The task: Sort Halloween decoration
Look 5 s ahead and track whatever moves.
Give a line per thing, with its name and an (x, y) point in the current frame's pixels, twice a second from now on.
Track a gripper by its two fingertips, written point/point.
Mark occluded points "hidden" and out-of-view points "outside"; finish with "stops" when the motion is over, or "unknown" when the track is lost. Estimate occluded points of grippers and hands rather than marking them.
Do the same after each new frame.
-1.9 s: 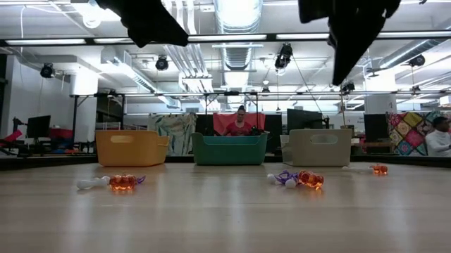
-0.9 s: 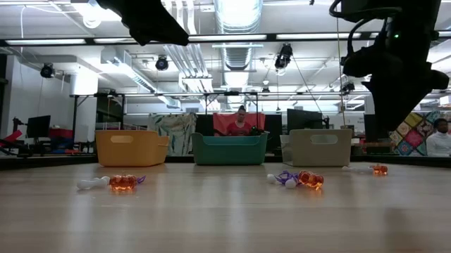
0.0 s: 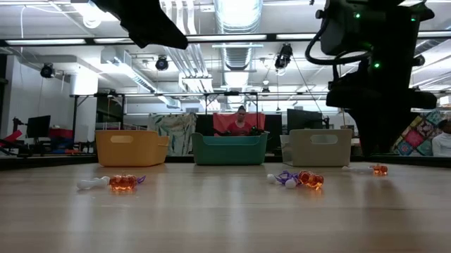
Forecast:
orange translucent pumpkin: (379, 169) (379, 169) (380, 169) (382, 169) (368, 150) (354, 129) hidden hidden hidden hidden hidden
robot's left gripper: (185, 46)/(185, 43) (185, 47)/(185, 44) (185, 47)/(185, 44) (185, 47)/(185, 44) (186, 47)/(185, 44) (187, 45)/(187, 42) (195, 31)/(195, 28) (195, 32)/(195, 28) (194, 35)/(195, 32) (192, 41)/(192, 39) (191, 45)/(191, 42)
robot's right gripper: (370, 155)/(383, 153) (371, 162)/(385, 160) (374, 168)/(388, 166) (379, 175)/(391, 174) (383, 172)/(389, 172) (364, 135)/(368, 137) (307, 100)/(310, 102) (306, 124)/(309, 124) (307, 145)/(310, 144) (298, 136)/(307, 135) (285, 102)/(292, 105)

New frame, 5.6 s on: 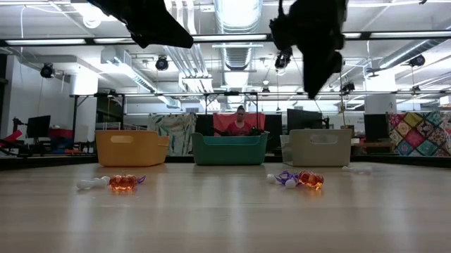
small white bone: (363, 170) (363, 170) (363, 170) (363, 170) (363, 170) (360, 170) (311, 125) (233, 44) (210, 14) stops
robot's left gripper: (191, 45)/(191, 42) (191, 45)/(191, 42) (191, 45)/(191, 42) (191, 45)/(191, 42) (191, 45)/(191, 42) (192, 43)/(193, 40) (197, 29)/(196, 25) (183, 14)/(177, 5) (185, 11)/outside (213, 7)/outside (222, 7)/outside
robot's right gripper: (308, 91)/(311, 97) (366, 137)/(370, 137) (366, 158)/(371, 156) (360, 161)/(364, 160) (365, 172)/(369, 170) (367, 174)/(367, 174) (318, 142)/(318, 142) (221, 28)/(221, 28) (208, 9)/(208, 9) stops

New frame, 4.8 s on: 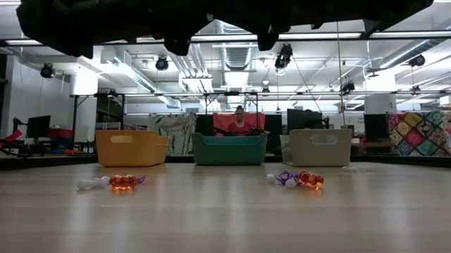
robot's left gripper: (223, 7)/outside (220, 1)/(219, 0) (220, 1)/(220, 1) (219, 2)/(219, 2) (195, 60)/(195, 60) (143, 118)/(143, 118) (131, 140)/(133, 140) (137, 131)/(141, 132) (163, 97)/(165, 93) (176, 53)/(175, 46) (175, 47)/(174, 40)
robot's right gripper: (208, 11)/(208, 11) (209, 13)/(209, 13) (208, 10)/(209, 16) (212, 19)/(215, 30) (217, 29)/(221, 40) (217, 32)/(221, 42) (218, 43)/(222, 52) (225, 76)/(230, 84) (265, 126)/(271, 129) (326, 136)/(330, 134) (353, 157)/(356, 154)

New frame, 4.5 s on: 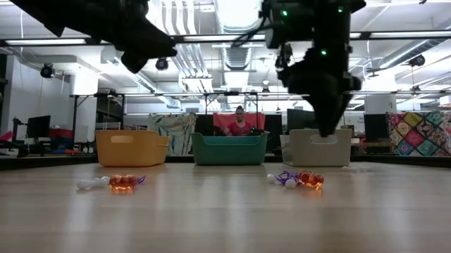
small white bone: (349, 169) (349, 169) (349, 169) (341, 166) (293, 138) (224, 79) hidden hidden hidden hidden hidden
robot's left gripper: (176, 53)/(175, 46) (175, 47)/(174, 40) (176, 44)/(175, 37) (177, 43)/(176, 35) (184, 46)/(183, 39) (177, 43)/(174, 34) (192, 19)/(188, 9) (221, 8)/outside (220, 4)/outside outside outside
robot's right gripper: (326, 136)/(330, 134) (353, 157)/(356, 154) (348, 172)/(351, 170) (344, 174)/(344, 174) (288, 142)/(288, 142) (214, 52)/(214, 52) outside outside outside outside outside/(211, 1)

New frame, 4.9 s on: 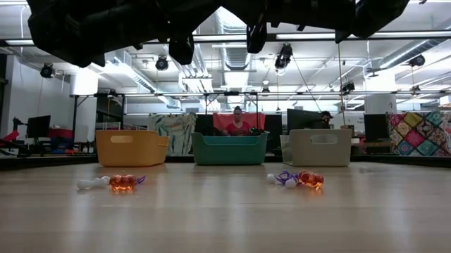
small white bone: hidden (252, 157) (336, 160) (391, 164) (398, 167) (404, 169) (403, 167) (373, 144) (271, 86) hidden hidden
robot's left gripper: outside (221, 2)/(221, 2) (219, 30)/(219, 30) (205, 71)/(205, 71) (205, 72)/(205, 72) (206, 71)/(206, 71) (206, 71)/(206, 71) (160, 68)/(160, 68) (136, 42)/(136, 42) (134, 34)/(134, 34) (124, 19)/(124, 19)
robot's right gripper: outside outside/(211, 6) (221, 22)/(221, 30) (352, 138)/(353, 139) (429, 144)/(428, 143) (409, 163)/(405, 161) (410, 177)/(408, 176) (386, 151)/(386, 151) (241, 67)/(241, 67) (166, 61)/(166, 62) (147, 108)/(147, 108)

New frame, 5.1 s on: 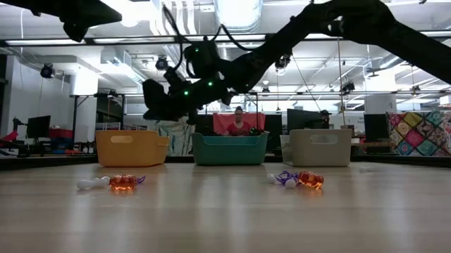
robot's left gripper: (123, 18)/(123, 18) (126, 23)/(126, 23) (131, 29)/(131, 29) (137, 70)/(137, 70) (113, 95)/(113, 95) (125, 128)/(124, 128) (138, 151)/(127, 152) (143, 176)/(134, 181) (138, 183)/(138, 183) (153, 141)/(153, 141) (134, 165)/(134, 165)
robot's right gripper: (147, 114)/(147, 114) (146, 121)/(150, 122) (173, 104)/(177, 108) (269, 97)/(266, 102) (360, 96)/(354, 99) (346, 59)/(343, 64) (331, 70)/(328, 75) (326, 88)/(323, 92) (322, 94)/(319, 98) (311, 85)/(308, 90) (244, 89)/(244, 93)

